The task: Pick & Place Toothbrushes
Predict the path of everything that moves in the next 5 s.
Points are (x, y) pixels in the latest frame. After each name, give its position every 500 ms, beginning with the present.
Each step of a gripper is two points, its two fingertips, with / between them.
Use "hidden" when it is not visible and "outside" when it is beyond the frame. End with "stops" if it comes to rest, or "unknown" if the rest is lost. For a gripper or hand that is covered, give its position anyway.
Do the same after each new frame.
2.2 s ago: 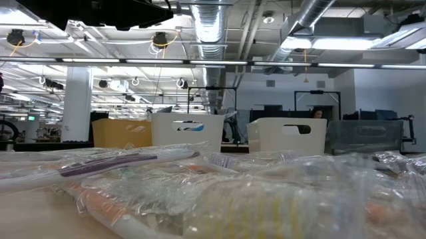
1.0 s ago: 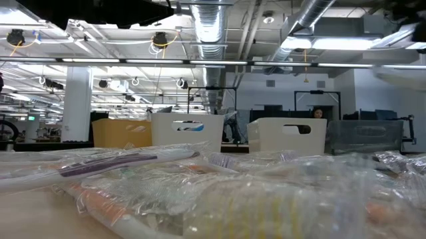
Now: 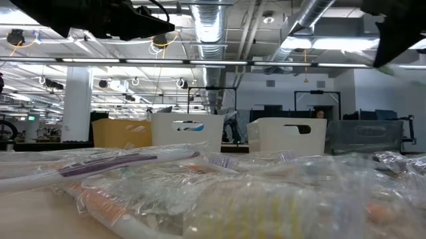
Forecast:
green wrapped toothbrush: (386, 70) (358, 37) (346, 53) (350, 92) (356, 119) (358, 134) (363, 147) stops
robot's left gripper: (174, 27)/(169, 28) (177, 40)/(171, 39) (181, 65)/(174, 64) (182, 60)/(176, 60) (182, 61)/(175, 60) (182, 61)/(175, 60) (182, 61)/(175, 61) (180, 65)/(173, 64) (181, 62)/(175, 60) stops
robot's right gripper: (375, 66)/(375, 66) (345, 25)/(345, 25) (348, 49)/(348, 49) (348, 100)/(348, 100) (350, 121)/(350, 121) (353, 133)/(358, 132) (336, 100)/(342, 100) (385, 81)/(390, 87) outside outside outside

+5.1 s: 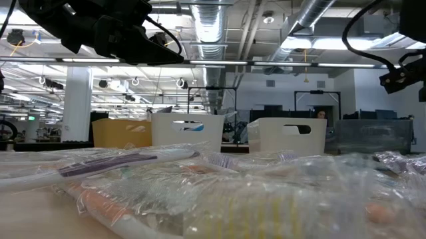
purple wrapped toothbrush: hidden hidden hidden hidden (356, 85) (310, 68) (281, 81) (283, 116) (289, 128) (292, 131) (292, 131)
robot's left gripper: (183, 59)/(176, 58) (183, 59)/(176, 58) (182, 59)/(176, 58) (182, 59)/(176, 58) (185, 53)/(179, 52) (185, 51)/(180, 50) (185, 50)/(180, 49) (185, 51)/(179, 50) (185, 52)/(179, 50) (185, 52)/(179, 51) (175, 74)/(167, 73)
robot's right gripper: outside outside outside outside (377, 116)/(377, 116) (293, 62)/(293, 62) (275, 79)/(275, 79) (276, 120)/(276, 120) (277, 130)/(281, 131) (278, 105)/(282, 106) (297, 80)/(299, 81)

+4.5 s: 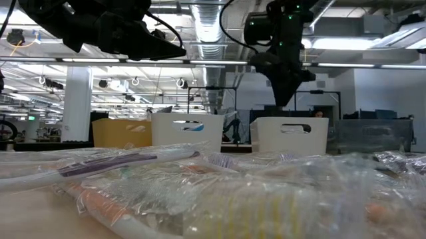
robot's left gripper: (185, 52)/(179, 51) (175, 74)/(167, 73) (183, 45)/(170, 41) outside outside (173, 68)/(167, 57) (162, 89)/(159, 77) (134, 83)/(111, 58) (9, 114)/outside outside outside
robot's right gripper: (278, 105)/(282, 106) (297, 80)/(299, 81) (323, 7)/(323, 5) outside outside (369, 1)/(366, 2) (357, 6)/(356, 6) (351, 12)/(351, 12) stops

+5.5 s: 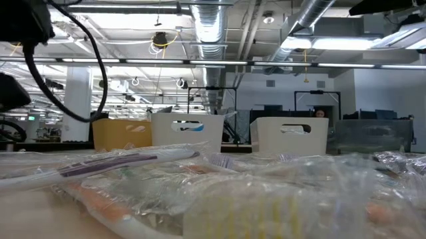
orange wrapped toothbrush: (27, 159) (27, 159) (27, 159) (27, 159) (31, 157) (40, 137) (75, 32) (115, 16) (135, 38) (135, 60) (132, 93)
robot's left gripper: outside outside outside outside outside outside (94, 21)/(93, 20) (138, 1)/(138, 1) (141, 36)/(141, 36) (142, 60)/(141, 60) (140, 91)/(140, 91)
robot's right gripper: (351, 11)/(350, 11) (351, 11)/(350, 11) (351, 11)/(350, 11) (351, 11)/(350, 11) (351, 10)/(350, 10) (351, 13)/(351, 14) (351, 14)/(351, 15) (351, 13)/(351, 15) (351, 17)/(350, 19) (338, 33)/(339, 33) (329, 43)/(330, 43)

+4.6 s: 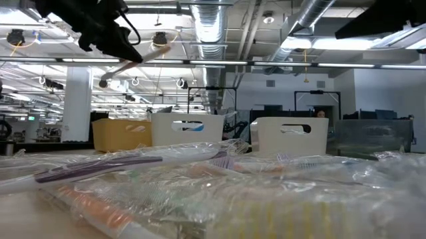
orange wrapped toothbrush: (135, 62) (132, 97) (130, 106) (128, 112) (126, 119) (125, 126) stops
robot's left gripper: (141, 62)/(141, 62) (139, 97)/(139, 97) (135, 113)/(135, 113) (135, 116)/(135, 116) (134, 115)/(134, 115) (132, 126)/(132, 126) (130, 127)/(130, 127) (129, 129)/(127, 129) (131, 128)/(127, 129) (141, 90)/(139, 93) (153, 54)/(146, 54)
robot's right gripper: (335, 35)/(336, 35) (329, 43)/(330, 43) (329, 49)/(330, 49) (330, 52)/(331, 53) (327, 43)/(328, 46) (332, 39)/(332, 43) (331, 42)/(331, 45) (332, 42)/(332, 45) (333, 43)/(333, 46) (333, 43)/(333, 47) (421, 78)/(410, 85)

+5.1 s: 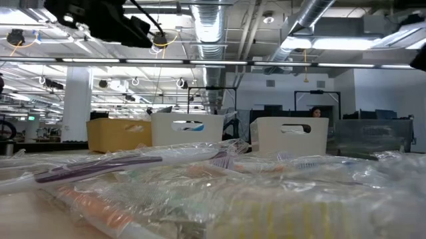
blue wrapped toothbrush: (346, 165) (346, 165) (346, 165) (346, 165) (346, 165) (346, 165) (346, 164) (343, 163) (338, 130) (316, 91) (279, 81)
robot's left gripper: (150, 46)/(140, 43) (158, 38)/(141, 35) (180, 34)/(158, 31) (181, 31)/(160, 28) (180, 34)/(160, 27) (170, 54)/(150, 48) (172, 51)/(152, 45) (174, 48)/(154, 42) (173, 50)/(154, 40) (151, 33)/(123, 10) (118, 7)/outside
robot's right gripper: outside outside (418, 61)/(403, 72) (339, 66)/(330, 71) (352, 110)/(326, 111) (336, 144)/(316, 138) (331, 179)/(314, 173) (324, 178)/(322, 178) (316, 137)/(316, 137) (294, 87)/(294, 87) (251, 90)/(251, 89)

